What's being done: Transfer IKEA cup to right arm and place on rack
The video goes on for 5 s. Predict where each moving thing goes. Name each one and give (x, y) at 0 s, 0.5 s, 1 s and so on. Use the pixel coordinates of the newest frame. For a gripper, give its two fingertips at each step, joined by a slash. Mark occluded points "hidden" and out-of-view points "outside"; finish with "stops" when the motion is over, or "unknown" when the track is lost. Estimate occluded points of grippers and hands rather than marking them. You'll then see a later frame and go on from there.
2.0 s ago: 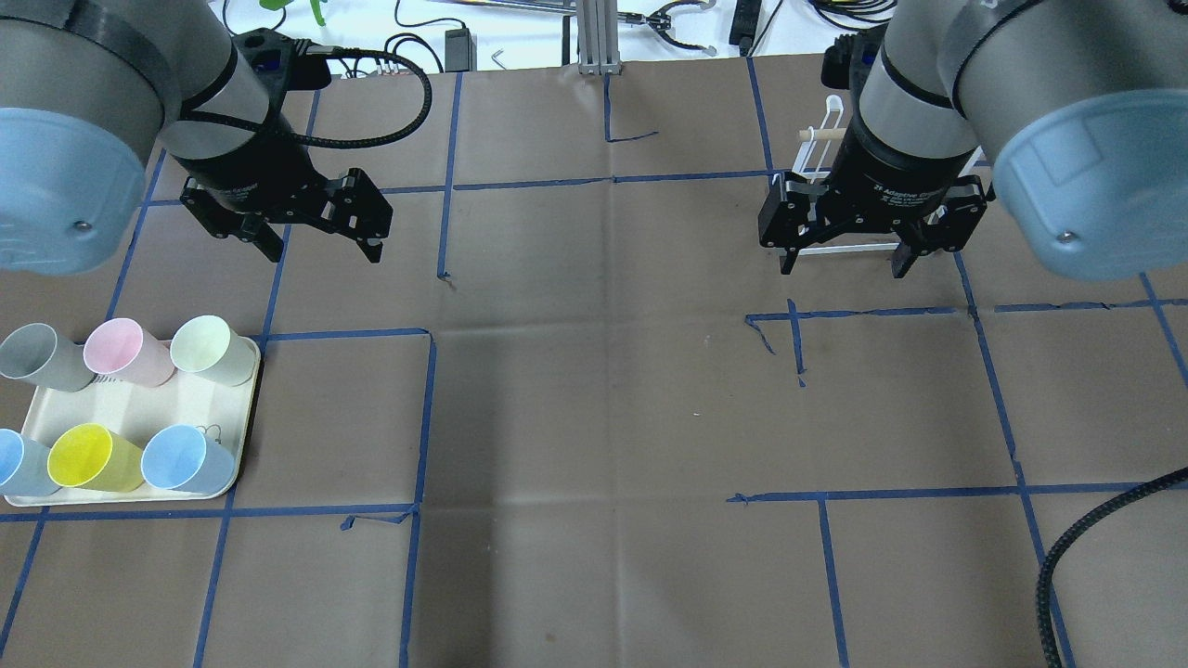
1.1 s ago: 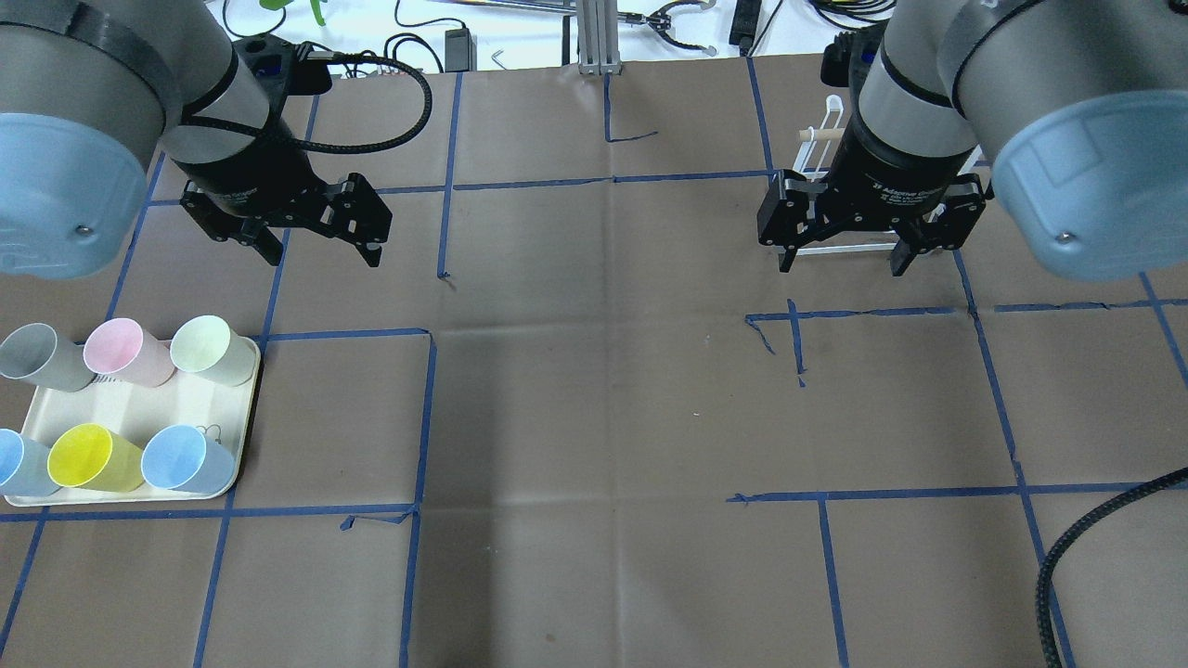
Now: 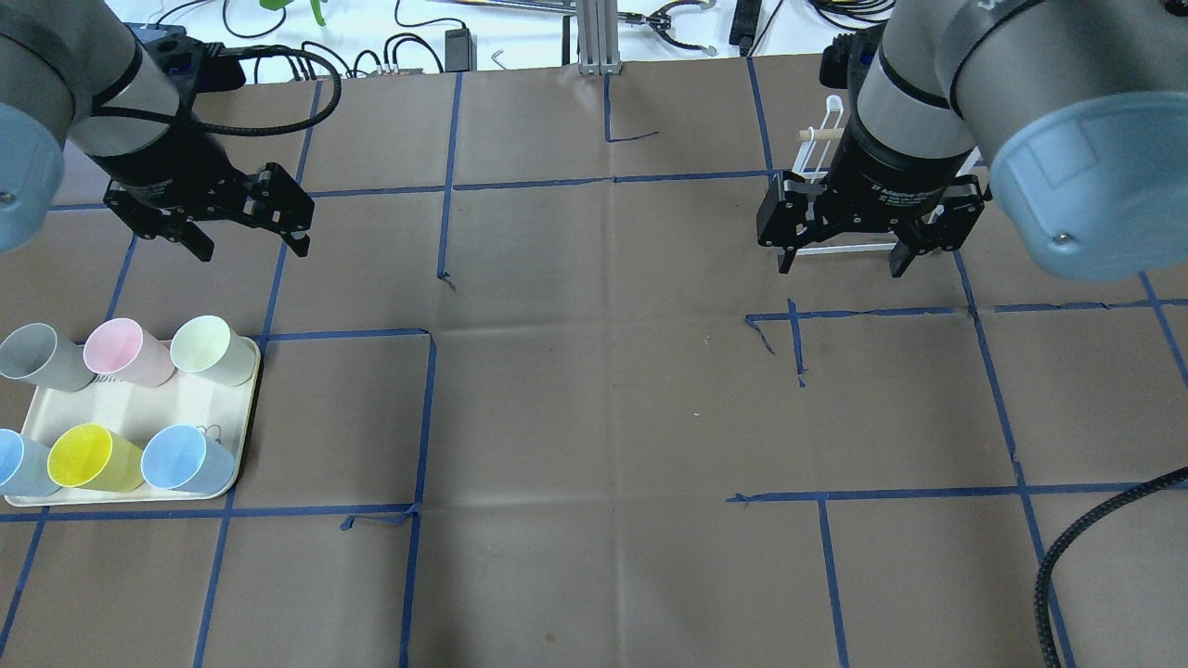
white plastic cup: (213, 351) (213, 351) (213, 351) (213, 351) (213, 351) (212, 353) (208, 354) (195, 351) (161, 311) (114, 241) (216, 166)
robot's left gripper: (215, 254)/(303, 249) (150, 257)/(234, 256) (123, 267)/(201, 268) (151, 304)/(223, 304) (189, 334)/(255, 334) (199, 352)/(263, 351) (204, 358)/(242, 358) (216, 350)/(217, 350) (184, 315)/(186, 315) (131, 228)/(132, 228) (228, 162)/(229, 162)
robot's right gripper: (785, 266)/(886, 270) (785, 266)/(886, 270) (784, 269)/(885, 274) (784, 270)/(884, 274) (784, 269)/(884, 274) (784, 269)/(884, 273) (753, 245)/(848, 260) (712, 181)/(790, 229) (686, 148)/(739, 220) (673, 146)/(708, 225) (681, 141)/(703, 222)

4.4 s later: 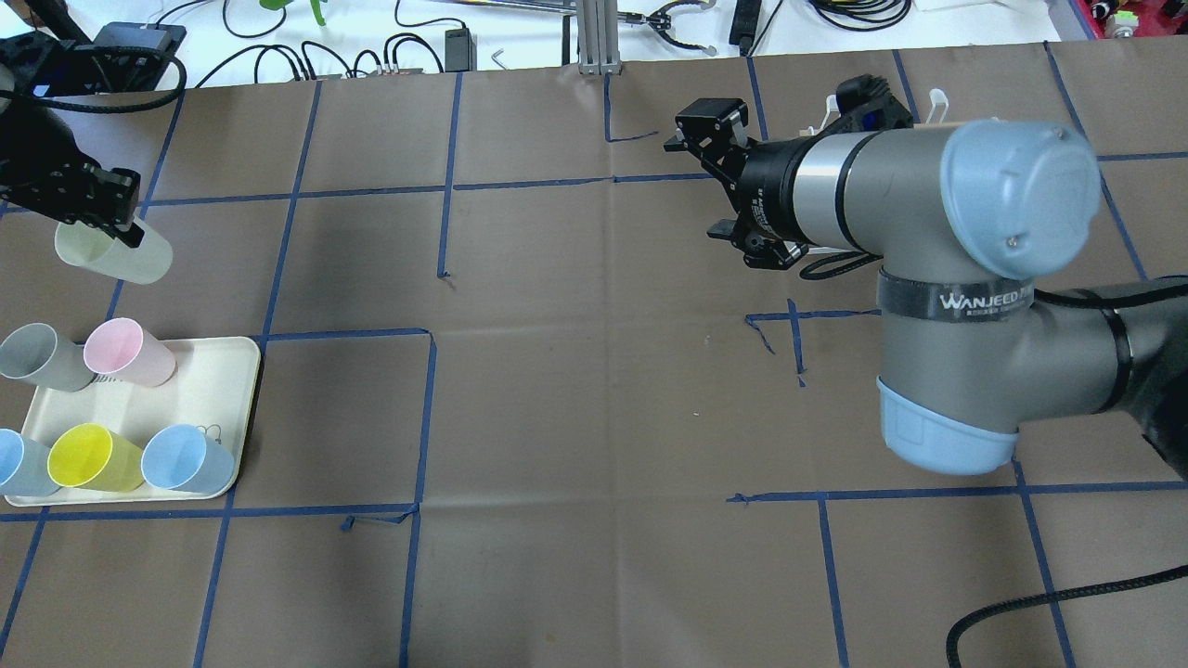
white plastic cup: (113, 249) (184, 186) (324, 99) (417, 56) (481, 103) (541, 144) (577, 163) stops
robot's left gripper: (134, 245)/(136, 245) (199, 181)/(201, 181) (331, 92)/(332, 92) (421, 68)/(422, 68) (516, 137)/(517, 138) (550, 184)/(551, 185) (578, 196)/(578, 197) stops
robot's right gripper: (673, 146)/(712, 225) (678, 141)/(703, 222) (688, 144)/(700, 227) (683, 152)/(692, 236) (670, 163)/(681, 245) (647, 173)/(661, 253) (621, 152)/(636, 232) (616, 136)/(627, 217) (601, 121)/(611, 204) (588, 109)/(599, 192) (580, 116)/(591, 191)

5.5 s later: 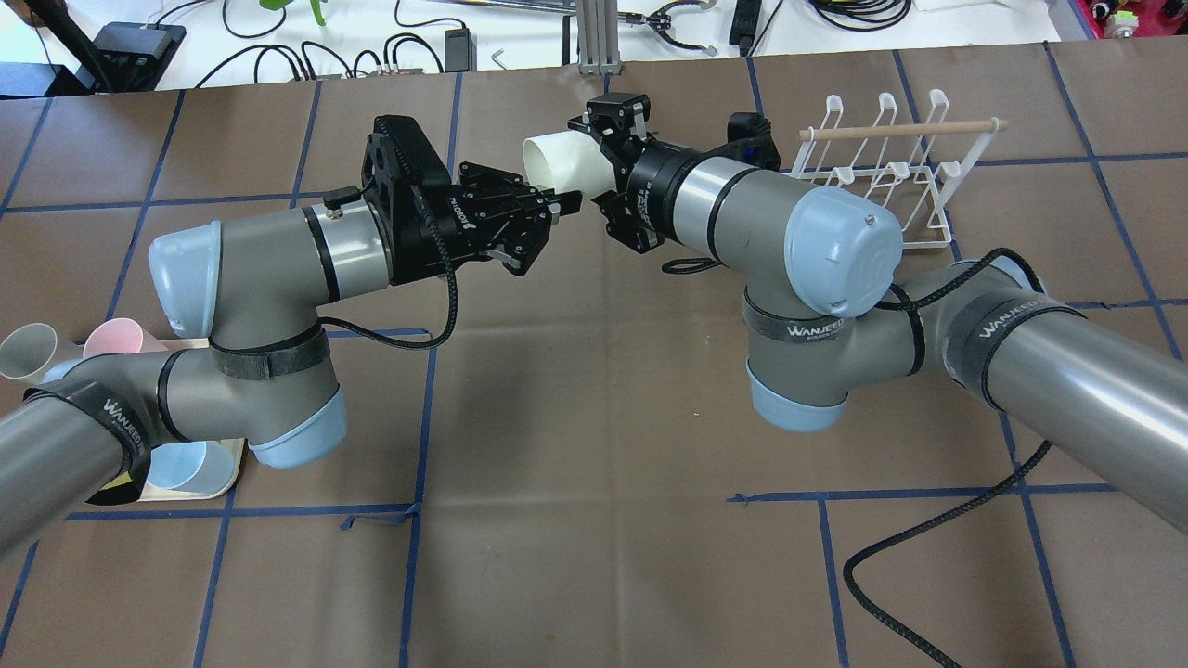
white plastic cup: (574, 163) (576, 162) (578, 162) (611, 144) (661, 107) (731, 75) (774, 69) (796, 78) (818, 88) (826, 99) (820, 122)
robot's left gripper: (579, 196)/(580, 198) (573, 183)/(583, 196) (537, 160)/(580, 212) (449, 132)/(498, 175) (396, 128)/(453, 151) (344, 152)/(409, 151) (299, 180)/(377, 173) (254, 189)/(345, 177) (214, 223)/(306, 221) (111, 276)/(201, 280) (60, 360)/(145, 365)
robot's right gripper: (575, 125)/(584, 185) (577, 124)/(586, 183) (578, 123)/(587, 183) (609, 104)/(619, 163) (686, 40)/(706, 94) (757, 14)/(794, 52) (816, 7)/(867, 22) outside (823, 31)/(875, 29) (815, 58)/(865, 57) (809, 60)/(874, 59)

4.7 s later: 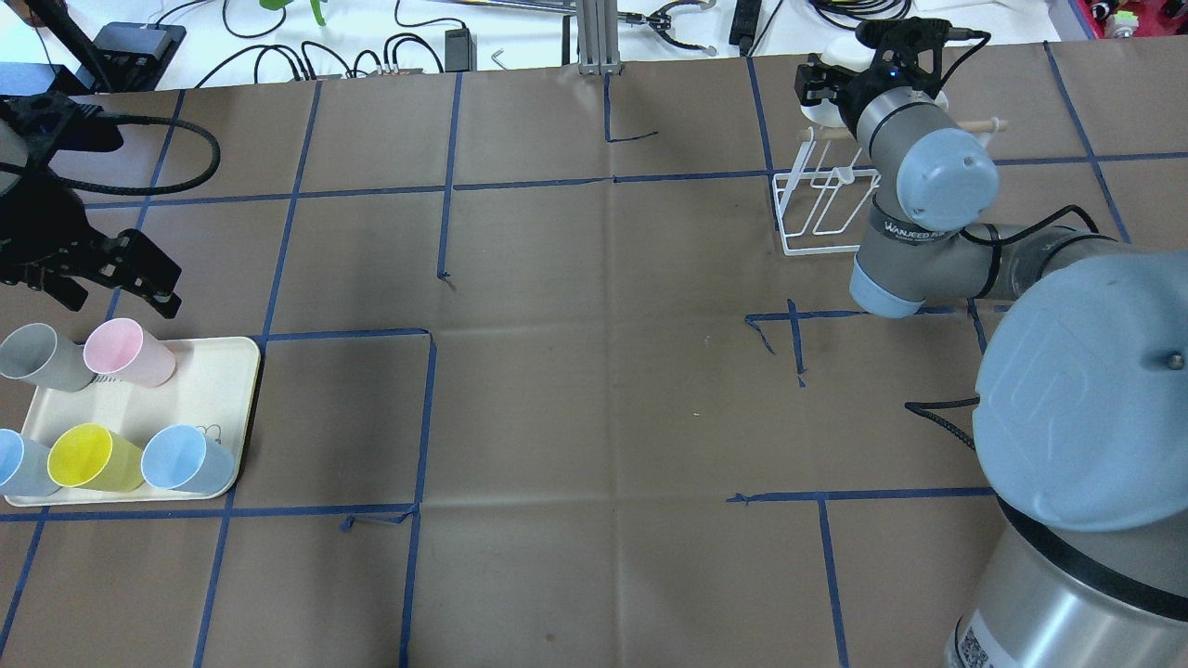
white plastic cup: (824, 104) (819, 127) (820, 122) hidden hidden hidden hidden (820, 122) stops
light blue plastic cup: (187, 460) (187, 460) (187, 460) (187, 460) (187, 460) (187, 461) (186, 460) (172, 442) (119, 379) (65, 315) (163, 222)
robot's left gripper: (86, 304)/(174, 309) (61, 379)/(145, 383) (110, 400)/(187, 403) (152, 428)/(224, 431) (169, 437)/(237, 439) (173, 442)/(234, 443) (198, 448)/(218, 449) (196, 442)/(198, 442) (130, 394)/(132, 394) (77, 305)/(79, 305) (159, 223)/(160, 223)
robot's right gripper: (814, 59)/(866, 58) (808, 60)/(877, 59) (808, 47)/(879, 46) (795, 15)/(870, 17) outside/(815, 20) (727, 14)/(788, 57) (697, 49)/(744, 105) (682, 54)/(717, 121) (683, 54)/(700, 134) (679, 75)/(688, 157) (680, 76)/(680, 161)

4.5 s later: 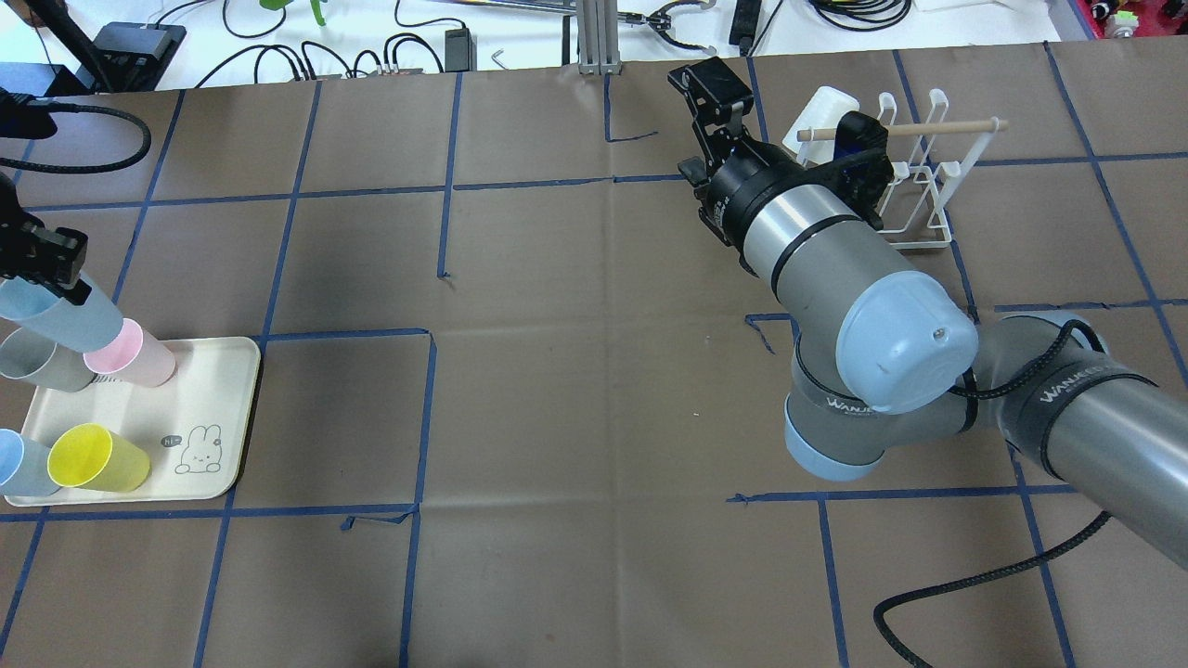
light blue plastic cup: (61, 310) (171, 215) (293, 121) (414, 87) (486, 122) (522, 150) (544, 158) stops
robot's left gripper: (80, 299)/(81, 299) (167, 216)/(169, 216) (292, 108)/(293, 108) (406, 82)/(407, 82) (482, 146)/(483, 147) (514, 176)/(515, 177) (533, 184)/(534, 186) stops
robot's right gripper: (679, 75)/(686, 158) (680, 75)/(680, 161) (680, 79)/(680, 164) (681, 81)/(682, 166) (675, 84)/(675, 169) (650, 104)/(645, 190) (622, 132)/(619, 217) (603, 130)/(600, 217) (581, 125)/(579, 212) (569, 105)/(567, 191) (564, 99)/(563, 184)

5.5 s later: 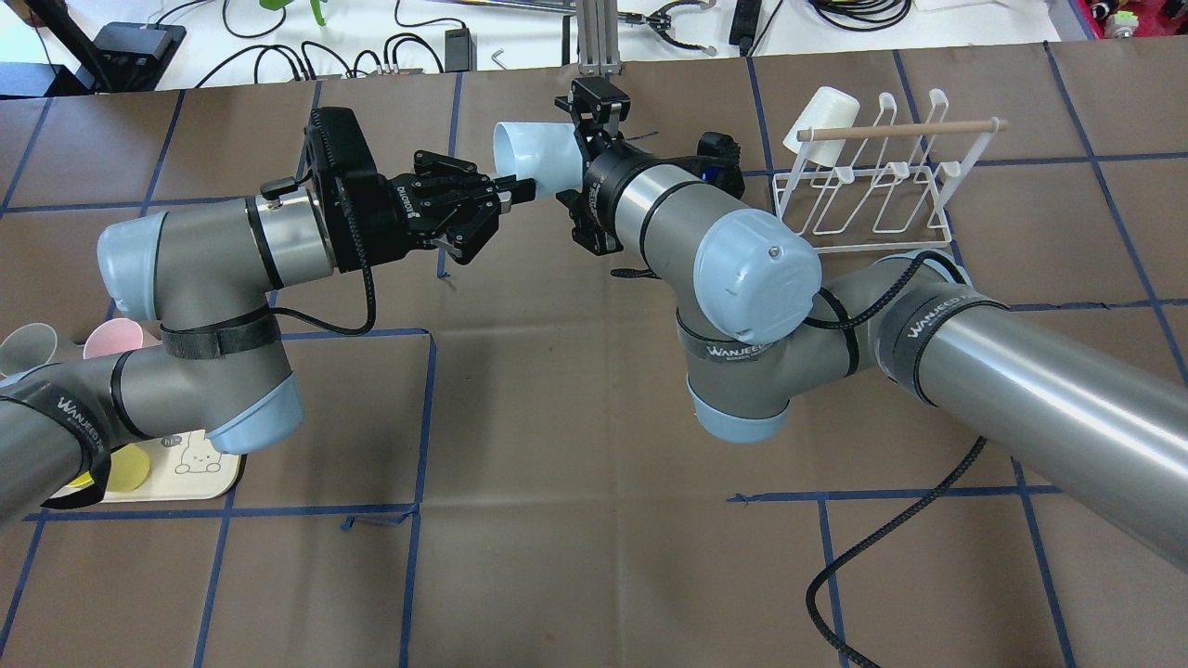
light blue plastic cup: (544, 158) (543, 157) (540, 156) (540, 155) (540, 154) (542, 151) (604, 120) (691, 80) (778, 59) (858, 55) (936, 54)
robot's left gripper: (534, 184)/(535, 185) (534, 184)/(535, 185) (533, 183)/(534, 184) (532, 181)/(533, 183) (521, 163)/(536, 185) (489, 146)/(525, 197) (431, 129)/(470, 175) (387, 102)/(436, 131) (356, 114)/(419, 129) (327, 114)/(402, 121) (278, 179)/(363, 176)
robot's right gripper: (564, 105)/(563, 189) (556, 111)/(556, 196) (554, 113)/(555, 192) (552, 118)/(552, 181) (551, 118)/(552, 180) (552, 115)/(553, 177) (602, 87)/(603, 149) (698, 33)/(714, 89) (777, 8)/(807, 55) (866, 10)/(912, 36) (930, 3)/(986, 14)

